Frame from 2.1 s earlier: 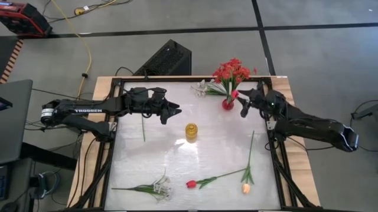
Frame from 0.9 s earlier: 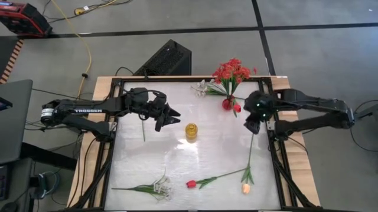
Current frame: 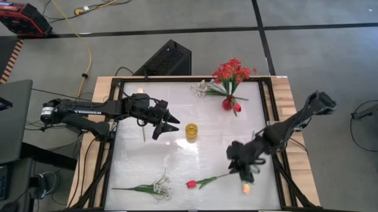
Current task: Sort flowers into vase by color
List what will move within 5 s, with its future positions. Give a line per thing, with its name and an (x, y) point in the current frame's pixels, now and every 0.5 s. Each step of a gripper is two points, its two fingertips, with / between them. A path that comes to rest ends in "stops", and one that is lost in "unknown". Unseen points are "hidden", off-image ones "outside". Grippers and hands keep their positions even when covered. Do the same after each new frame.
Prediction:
red tulip: (210, 179) (210, 179) (210, 179) (215, 153) (220, 127) (241, 99) (271, 69) (276, 61) (270, 60) (257, 63) (247, 66)
robot's right gripper: (230, 173)/(229, 169) (222, 182)/(221, 176) (221, 180)/(219, 172) (224, 180)/(224, 179) (217, 139)/(217, 139) (250, 94)/(250, 94) (258, 75)/(258, 74) (267, 70)/(266, 70) (254, 69)/(254, 68) (246, 71)/(246, 71) (239, 74)/(239, 74)

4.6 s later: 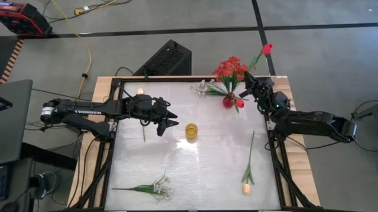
red tulip: (237, 104) (237, 104) (237, 107) (239, 108) (244, 112) (244, 109) stops
red tulip: (254, 64) (245, 67) (239, 72) (234, 78) (236, 86) (237, 85) (239, 84) (236, 82) (231, 81) stops
robot's left gripper: (177, 117)/(179, 123) (177, 118)/(178, 123) (177, 118)/(178, 123) (177, 118)/(178, 123) (176, 120)/(177, 125) (176, 120)/(177, 125) (176, 119)/(177, 125) (176, 119)/(177, 125) (175, 118)/(176, 124) (165, 136)/(165, 142) (141, 170)/(138, 176)
robot's right gripper: (245, 72)/(245, 71) (238, 75)/(238, 75) (234, 80)/(234, 80) (232, 82)/(235, 80) (232, 89)/(236, 86) (236, 87)/(240, 84) (235, 87)/(240, 84) (235, 90)/(239, 86) (247, 92)/(252, 89) (253, 99)/(258, 96) (249, 100)/(253, 97)

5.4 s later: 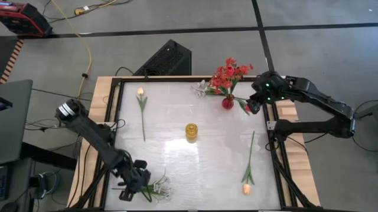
white flower bunch: (150, 188) (150, 187) (156, 170) (180, 116) (191, 94) (189, 96) (190, 97) (194, 99) (197, 104) (196, 111) (194, 118)
robot's left gripper: (142, 185)/(139, 192) (144, 184)/(143, 190) (155, 174)/(155, 174) (186, 123)/(186, 124) (199, 105)/(199, 105) (190, 106)/(190, 106) (192, 106)/(192, 106) (196, 108)/(196, 108) (196, 109)/(197, 111) (194, 114)/(195, 119) (171, 110)/(172, 116)
robot's right gripper: (246, 102)/(250, 98) (246, 104)/(248, 101) (250, 105)/(252, 103) (255, 104)/(257, 100) (257, 103)/(258, 99) (256, 103)/(258, 99) (256, 100)/(258, 96) (256, 100)/(258, 96) (257, 103)/(259, 99) (260, 107)/(262, 103) (263, 108)/(266, 105)

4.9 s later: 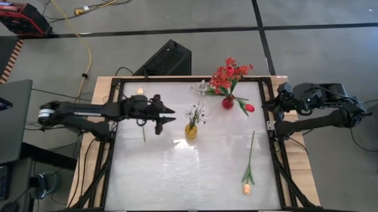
red tulip: (243, 105) (243, 105) (243, 105) (243, 105) (243, 105) (243, 105) (250, 98) (255, 92) (255, 92) (255, 94) (254, 96)
robot's left gripper: (175, 113)/(176, 118) (166, 100)/(168, 105) (167, 102)/(169, 107) (167, 109)/(169, 114) (167, 109)/(169, 114) (167, 109)/(169, 114) (167, 108)/(169, 112) (167, 109)/(169, 113) (167, 109)/(169, 113) (167, 107)/(169, 111) (166, 105)/(169, 110)
robot's right gripper: (261, 107)/(263, 104) (257, 91)/(260, 90) (255, 73)/(259, 72) (252, 88)/(255, 86) (247, 97)/(250, 92) (246, 101)/(249, 95) (242, 102)/(244, 96) (242, 101)/(244, 97) (243, 96)/(243, 95) (249, 88)/(249, 88) (253, 89)/(253, 89)

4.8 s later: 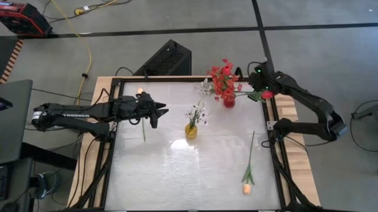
red tulip: (255, 95) (253, 98) (253, 97) (245, 92) stops
red tulip: (227, 81) (227, 81) (227, 81) (217, 81) stops
white flower bunch: (217, 89) (217, 89) (217, 89) (217, 88) (217, 88) (217, 88) (217, 88) (217, 87) (217, 87) (223, 71) (246, 38)
red flower bunch: (224, 82) (224, 82) (224, 82) (214, 83) stops
red glass vase: (229, 101) (229, 101) (229, 101) (220, 100) stops
robot's right gripper: (254, 85)/(254, 84) (246, 94)/(246, 93) (240, 96)/(244, 91) (239, 97)/(242, 93) (242, 95)/(242, 95) (247, 79)/(247, 79) (237, 87)/(240, 84) (232, 92)/(235, 87) (230, 92)/(233, 88) (234, 85)/(234, 85) (246, 46)/(246, 46)

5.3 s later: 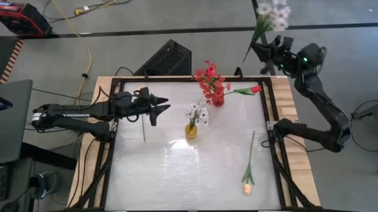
white flower bunch: (267, 22) (241, 74) (215, 100) (210, 98) (209, 97) (197, 88) (182, 78) (180, 88) (182, 105) (184, 111) (186, 112)
robot's left gripper: (168, 100)/(170, 105) (179, 111)/(178, 117) (194, 116)/(194, 124) (199, 119)/(198, 127) (204, 121)/(204, 128) (203, 120)/(203, 120) (194, 111)/(194, 111) (178, 113)/(178, 113) (184, 122)/(184, 122) (188, 124)/(188, 124) (190, 124)/(190, 124)
robot's right gripper: (250, 43)/(250, 43) (233, 97)/(233, 97) (206, 125)/(206, 125) (202, 120)/(202, 120) (200, 117)/(200, 116) (200, 118)/(199, 115) (215, 119)/(212, 109) (222, 121)/(219, 111) (220, 118)/(217, 108) (218, 111)/(216, 104) (218, 111)/(216, 104)

